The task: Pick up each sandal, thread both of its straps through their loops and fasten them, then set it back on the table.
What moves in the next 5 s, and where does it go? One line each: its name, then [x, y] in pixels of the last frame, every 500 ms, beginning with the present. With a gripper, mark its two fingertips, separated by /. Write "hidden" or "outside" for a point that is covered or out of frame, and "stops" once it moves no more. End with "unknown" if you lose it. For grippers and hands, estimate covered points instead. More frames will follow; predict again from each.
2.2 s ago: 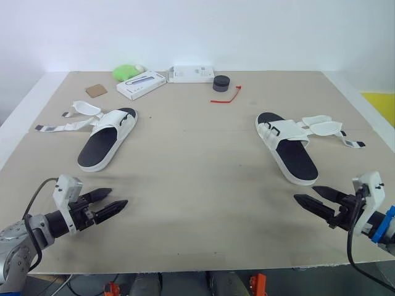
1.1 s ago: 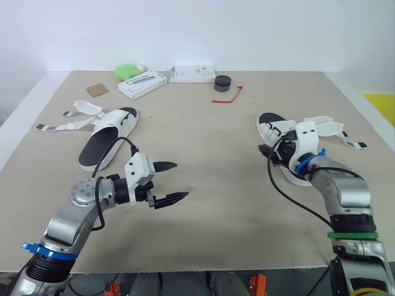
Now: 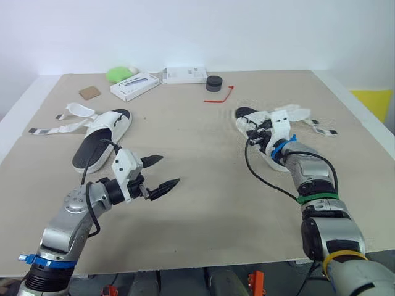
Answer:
white and black strapped sandal: [269, 137] [240, 153] [212, 169] [206, 172] stops
left gripper: [164, 157]/[180, 179] [162, 159]/[177, 181] [161, 161]/[174, 183] [169, 163]/[173, 169] [173, 171]/[175, 174] [176, 173]/[178, 177] [178, 174]/[180, 178] [178, 177]/[179, 180] [177, 178]/[178, 181] stops
right gripper: [248, 133]/[259, 126] [226, 158]/[234, 148] [205, 182]/[209, 170] [201, 187]/[204, 175] [201, 187]/[204, 175] [202, 187]/[205, 175] [204, 190]/[207, 174] [208, 191]/[209, 171] [198, 170]/[200, 158] [188, 150]/[192, 144] [180, 130]/[183, 127]

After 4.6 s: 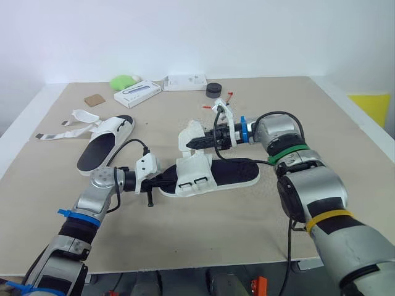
white and black strapped sandal: [207, 175] [207, 175] [207, 175] [208, 176] [210, 177] [213, 175] [215, 170] [218, 171] [221, 181] [222, 187] [223, 189]
left gripper: [175, 179]/[177, 183] [175, 179]/[177, 183] [175, 179]/[177, 183] [176, 180]/[178, 184] [177, 181]/[179, 185] [180, 180]/[182, 184] [183, 178]/[185, 182] [185, 177]/[187, 181] [185, 179]/[187, 182] stops
right gripper: [186, 146]/[190, 141] [178, 126]/[181, 124] [180, 118]/[183, 116] [178, 143]/[180, 140] [187, 163]/[188, 165] [195, 154]/[195, 159] [198, 136]/[198, 142] [201, 134]/[201, 141] [206, 157]/[206, 163] [219, 167]/[226, 182] [223, 173]/[224, 163]

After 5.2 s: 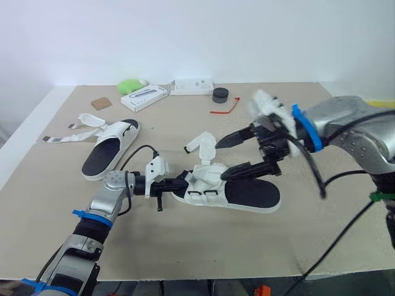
white and black strapped sandal: [223, 189] [224, 190] [225, 190] [225, 190] [227, 192] [226, 191] [225, 191] [229, 194] [230, 194] [230, 194] [228, 189]
right gripper: [220, 177]/[215, 147] [200, 185]/[196, 168] [180, 192]/[178, 189] [183, 178]/[182, 175] [194, 149]/[195, 146] [205, 178]/[207, 179] [222, 206]/[231, 226] [249, 251]/[250, 240] [254, 263]/[252, 244] [244, 250]/[244, 241] [233, 223]/[234, 220]

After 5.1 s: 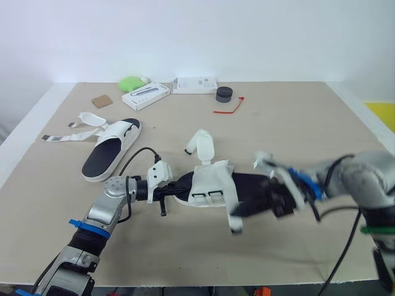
right gripper: [230, 214]/[231, 211] [212, 171]/[214, 168] [211, 165]/[212, 162] [211, 172]/[213, 170] [212, 169]/[213, 167] [214, 174]/[215, 172] [211, 182]/[213, 179] [210, 184]/[211, 182] [209, 180]/[210, 177] [209, 175]/[210, 173] [211, 178]/[212, 176]

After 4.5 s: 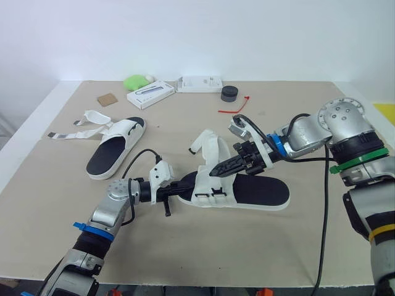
right gripper: [209, 175]/[210, 173] [211, 178]/[212, 176] [214, 182]/[215, 179] [216, 185]/[217, 183] [214, 183]/[216, 181] [213, 182]/[214, 180] [212, 182]/[214, 179] [214, 182]/[215, 179] [214, 182]/[215, 180] [211, 180]/[212, 177] [209, 175]/[210, 173]

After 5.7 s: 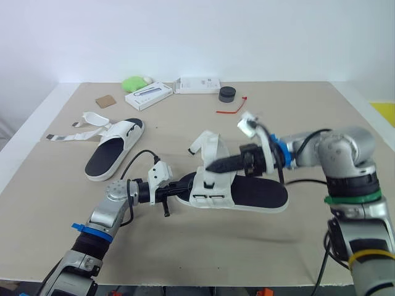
white and black strapped sandal: [229, 189] [229, 191] [229, 192] [229, 191] [230, 199] [231, 203] stops
right gripper: [206, 170]/[207, 167] [210, 165]/[211, 163] [214, 180]/[215, 178] [216, 181]/[217, 179] [213, 190]/[215, 187] [208, 180]/[209, 178] [206, 172]/[207, 169] [206, 179]/[207, 176] [205, 185]/[207, 182] [203, 178]/[205, 176] [204, 168]/[205, 165]

